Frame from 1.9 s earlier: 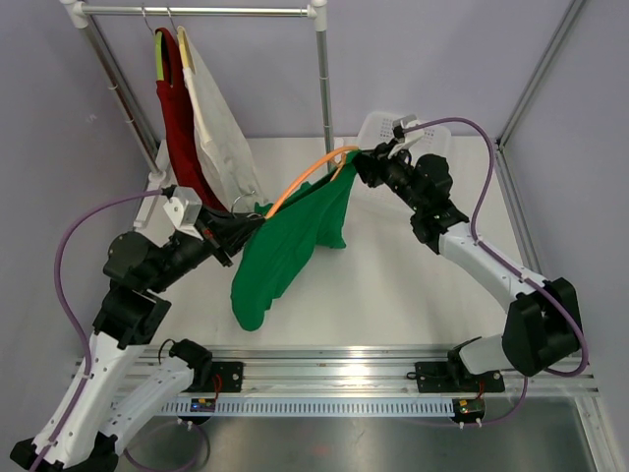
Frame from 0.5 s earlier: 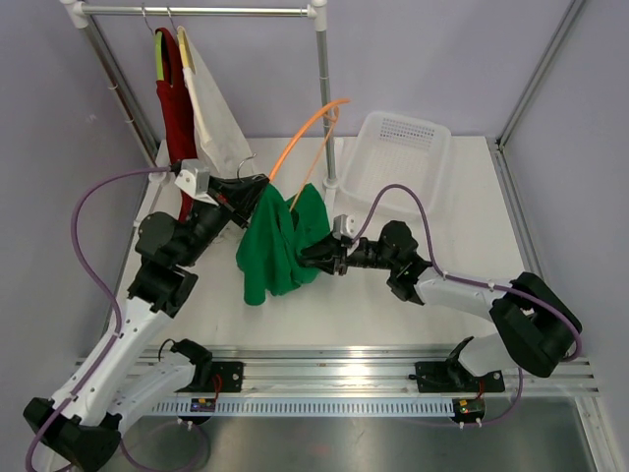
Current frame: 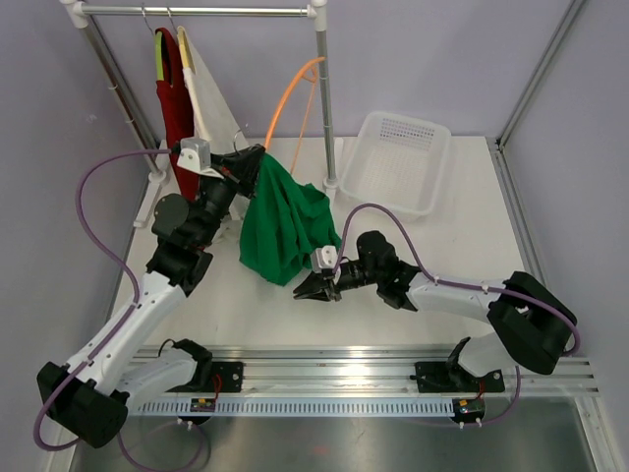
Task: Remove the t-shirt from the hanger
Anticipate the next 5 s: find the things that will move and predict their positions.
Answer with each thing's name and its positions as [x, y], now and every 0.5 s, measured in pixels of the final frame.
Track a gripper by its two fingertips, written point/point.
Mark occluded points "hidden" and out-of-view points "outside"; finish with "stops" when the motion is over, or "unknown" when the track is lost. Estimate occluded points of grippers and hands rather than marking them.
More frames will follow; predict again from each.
green t-shirt: [285, 222] [280, 218] [279, 228] [279, 245] [280, 262] [280, 266] [279, 267] [280, 269] [286, 273] [312, 263] [356, 181]
orange hanger: [282, 150] [274, 141] [270, 139] [269, 142] [268, 144] [258, 153] [246, 163] [244, 170] [243, 175] stops
robot's left gripper: [261, 145]/[261, 145] [253, 134]/[253, 134] [243, 146]/[243, 146] [242, 155]/[242, 155] [243, 150]/[243, 150] [233, 149]/[233, 150] [220, 167]/[221, 167] [220, 171]/[220, 171] stops
robot's right gripper: [294, 296]/[294, 292] [294, 296]/[297, 264] [288, 251]/[305, 221] [285, 234]/[285, 233] [284, 292]/[284, 292] [310, 304]/[310, 304] [288, 297]/[304, 269] [275, 293]/[293, 268] [281, 288]/[283, 284] [320, 273]/[322, 270] [366, 175]/[370, 174]

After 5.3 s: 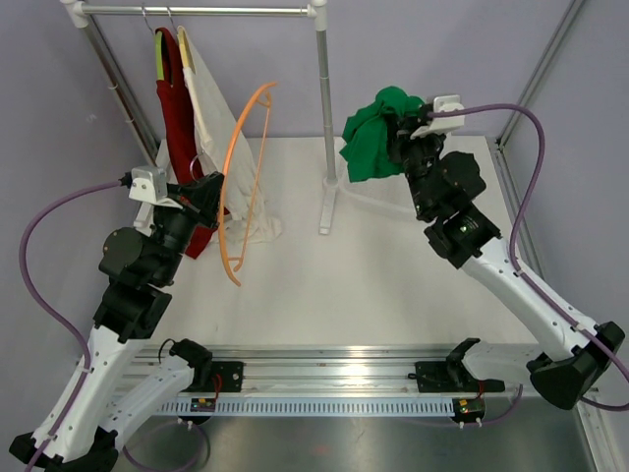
green t-shirt: [381, 135] [394, 131] [397, 158] [395, 171] [395, 176] stops
orange hanger: [243, 181] [244, 182] [245, 184] [245, 186] [247, 189] [249, 187] [252, 181] [255, 175] [275, 132] [289, 106] [292, 91]
robot's left gripper: [221, 173]/[221, 173] [221, 172]/[222, 172] [223, 173]/[223, 173] [226, 174]/[226, 174] [226, 175]/[226, 175] [229, 174]/[229, 174] [231, 174]/[231, 174] [239, 154]/[240, 154] [266, 83]/[267, 83] [284, 72]/[284, 72] [282, 55]/[283, 55]
robot's right gripper: [393, 113]/[398, 112] [412, 105]/[416, 106] [409, 138]/[412, 138] [400, 154]/[413, 157] [399, 129]/[429, 137] [386, 127]/[420, 132] [377, 146]/[411, 146] [380, 166]/[413, 165] [388, 166]/[421, 164] stops

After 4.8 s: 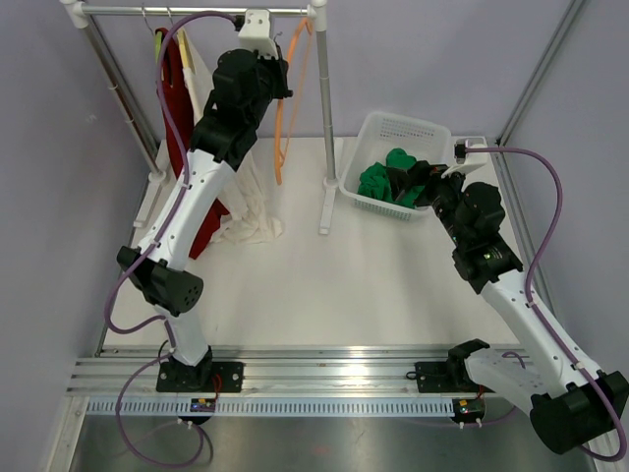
orange hanger: [290, 98] [296, 80] [298, 77] [301, 74] [300, 81] [289, 99] [272, 131] [258, 164] [250, 194] [249, 215] [249, 218]
robot's left gripper: [283, 63]/[283, 63] [287, 38]/[288, 38] [296, 42]/[296, 42] [296, 31]/[296, 31] [298, 44]/[298, 44] [279, 63]/[279, 63] [259, 97]/[259, 97] [245, 134]/[245, 134] [239, 164]/[239, 164] [245, 181]/[246, 181] [249, 185]/[249, 185]
robot's right gripper: [389, 168]/[423, 166] [391, 168]/[424, 166] [391, 169]/[425, 166] [391, 169]/[424, 166] [355, 180]/[381, 164] [318, 180]/[335, 156] [318, 150]/[338, 137] [325, 153]/[348, 137] [305, 172]/[323, 141] [287, 175]/[300, 144] [265, 174]/[272, 148]

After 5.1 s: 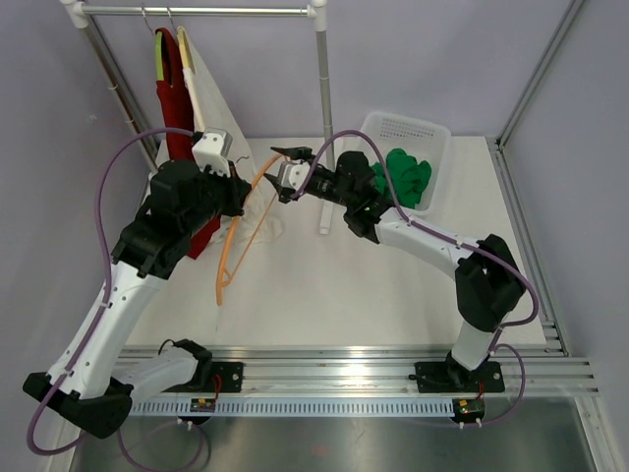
robot's left gripper: [249, 185]/[250, 185] [251, 180]/[251, 180] [244, 179]/[260, 183] [241, 183]/[258, 187] [228, 183]/[254, 190] [235, 187]/[257, 192] [238, 190]/[250, 193] [235, 190]/[248, 193] [244, 193]/[247, 194] stops
robot's right gripper: [265, 174]/[271, 149] [261, 177]/[261, 177] [265, 174]/[265, 174] [264, 175]/[264, 175] [270, 171]/[270, 171] [272, 168]/[272, 168] [273, 166]/[273, 166] [275, 165]/[275, 165] [275, 165]/[275, 165] [275, 167]/[275, 164] [274, 171]/[276, 158]

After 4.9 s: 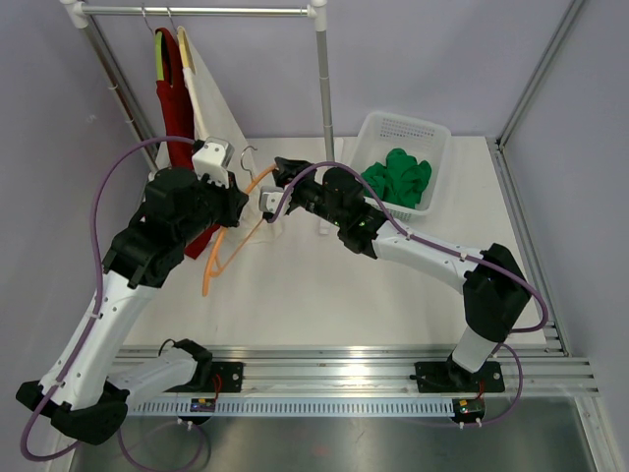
orange hanger: [245, 215] [244, 216] [244, 216] [251, 211] [255, 191] [260, 175] [267, 141] [275, 108] [283, 92] [289, 82] [299, 82]
robot's left gripper: [243, 195]/[246, 196] [241, 195]/[244, 196] [241, 195]/[244, 196] [250, 190]/[253, 190] [251, 166]/[254, 167] [256, 149]/[259, 150] [264, 120]/[267, 120] [266, 71]/[270, 72] [277, 66]/[281, 66] [282, 50]/[285, 51] [294, 58]/[298, 58]
robot's right gripper: [274, 170]/[276, 159] [273, 177]/[277, 152] [275, 181]/[285, 146] [310, 186]/[340, 153] [348, 195]/[386, 176] [365, 198]/[405, 180] [367, 198]/[406, 181] [366, 199]/[406, 181] [366, 201]/[405, 183] [364, 203]/[402, 184] [363, 206]/[401, 185]

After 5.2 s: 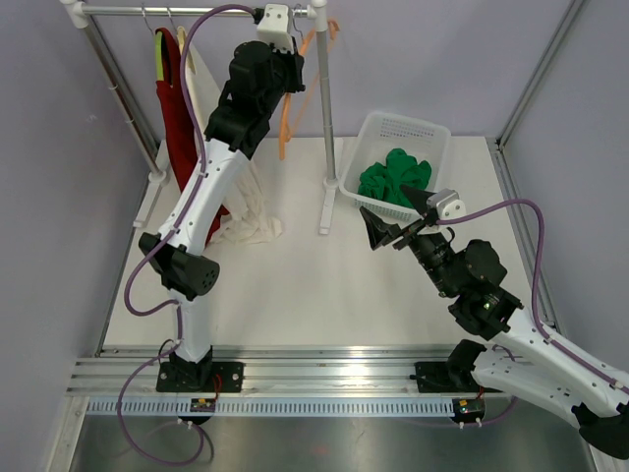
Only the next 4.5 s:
robot's left gripper: [297, 58]/[300, 58] [290, 60]/[306, 62] [246, 57]/[290, 61] [217, 96]/[262, 98] [182, 109]/[230, 107] [169, 98]/[218, 91] [154, 66]/[199, 54] [178, 64]/[209, 55] [186, 67]/[197, 64] [196, 68]/[200, 67]
robot's right gripper: [363, 206]/[400, 185] [362, 207]/[400, 185] [361, 207]/[398, 186] [355, 211]/[390, 189] [352, 200]/[380, 195] [365, 188]/[396, 179] [359, 193]/[392, 181] [371, 187]/[404, 172] stops

